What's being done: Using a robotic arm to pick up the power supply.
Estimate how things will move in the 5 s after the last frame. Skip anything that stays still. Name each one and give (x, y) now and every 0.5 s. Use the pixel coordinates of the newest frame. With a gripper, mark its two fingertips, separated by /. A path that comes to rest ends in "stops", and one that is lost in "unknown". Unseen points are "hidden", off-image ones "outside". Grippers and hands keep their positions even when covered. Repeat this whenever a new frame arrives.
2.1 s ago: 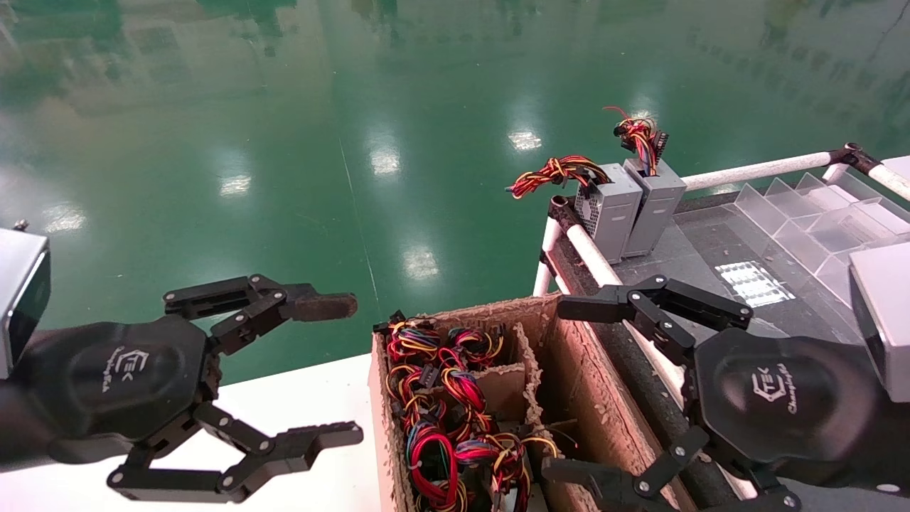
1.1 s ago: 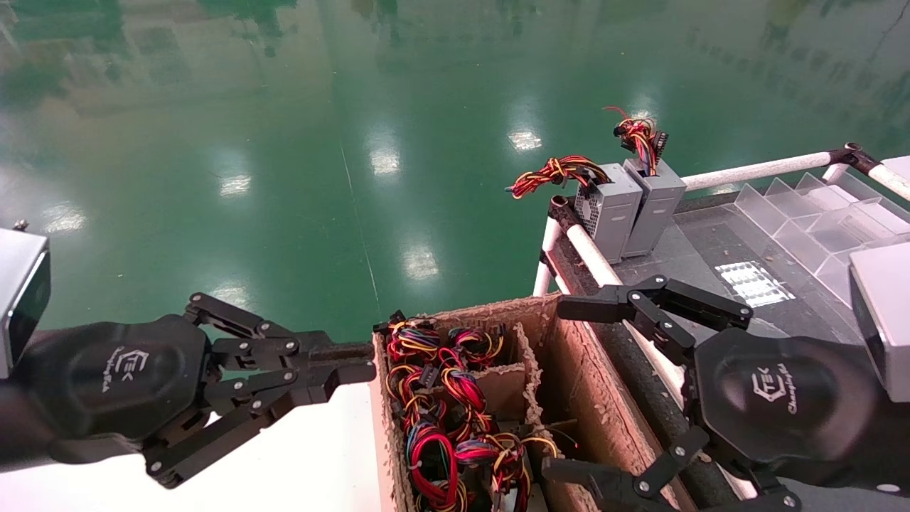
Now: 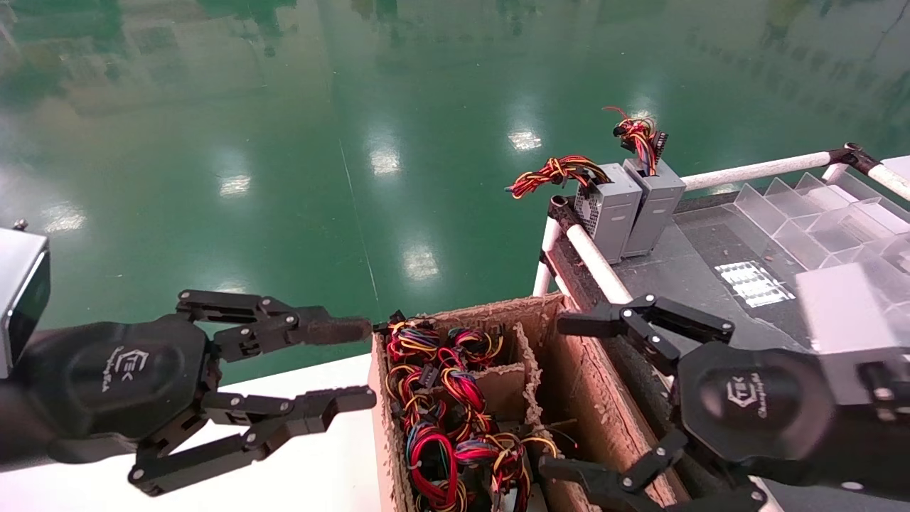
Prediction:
robot's left gripper: (374, 384)/(374, 342) (362, 419)/(363, 316) (347, 446)/(350, 299) stops
robot's right gripper: (547, 468)/(557, 353) outside/(561, 476) outside outside outside outside outside outside outside (539, 503)/(539, 492) (611, 285)/(613, 276)

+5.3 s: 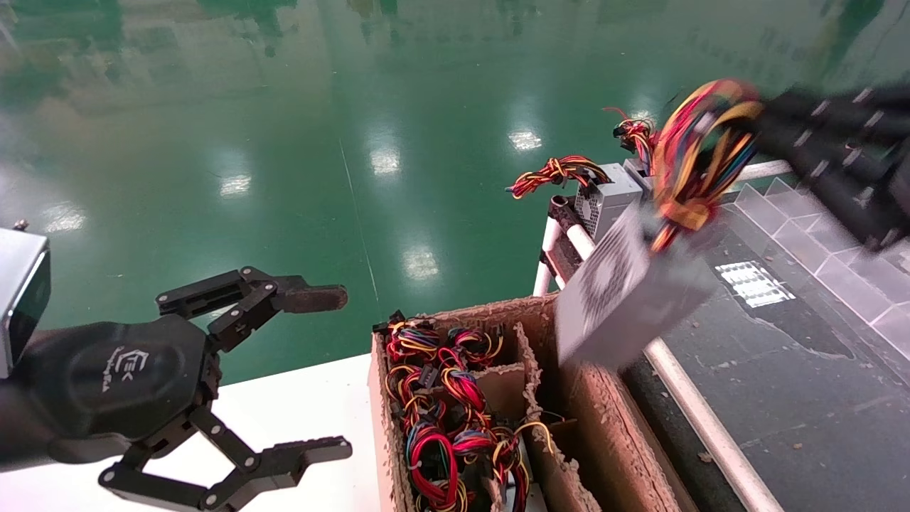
grey power supply with colored cables: (654, 239) (683, 219) (696, 205) (711, 213) (700, 258) (676, 267) (650, 254) (633, 240) (630, 232) stops
robot's right gripper: (703, 153)/(708, 145) (763, 105)/(768, 99) (731, 108)/(736, 104) (738, 134)/(742, 130) (723, 178)/(727, 173) (672, 202)/(674, 196) (632, 183)/(635, 179) (609, 169)/(611, 164) (611, 147)/(614, 143) (627, 144)/(631, 140) (620, 162)/(629, 150)

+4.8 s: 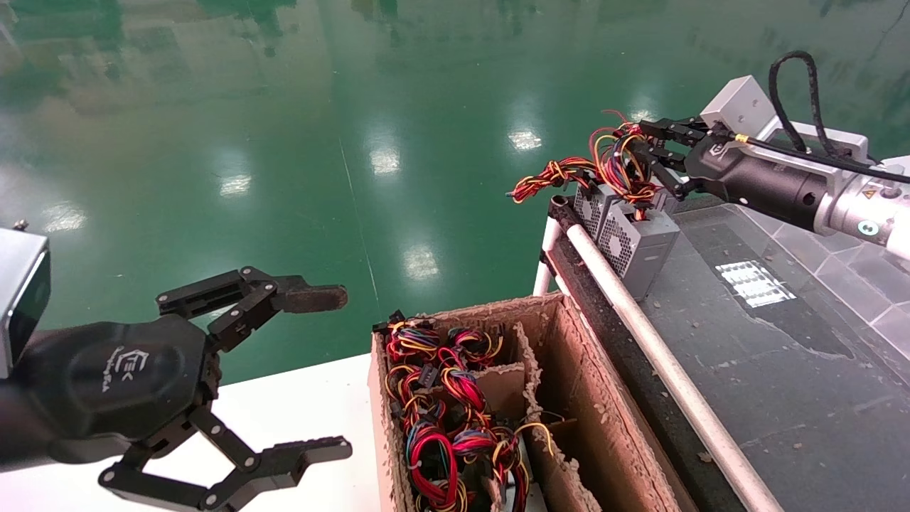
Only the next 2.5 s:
robot's right gripper: (624, 152)/(630, 145) (615, 177)/(632, 154) (639, 146)/(676, 113) (642, 138)/(686, 99) (625, 165)/(665, 116) (602, 219)/(634, 157)

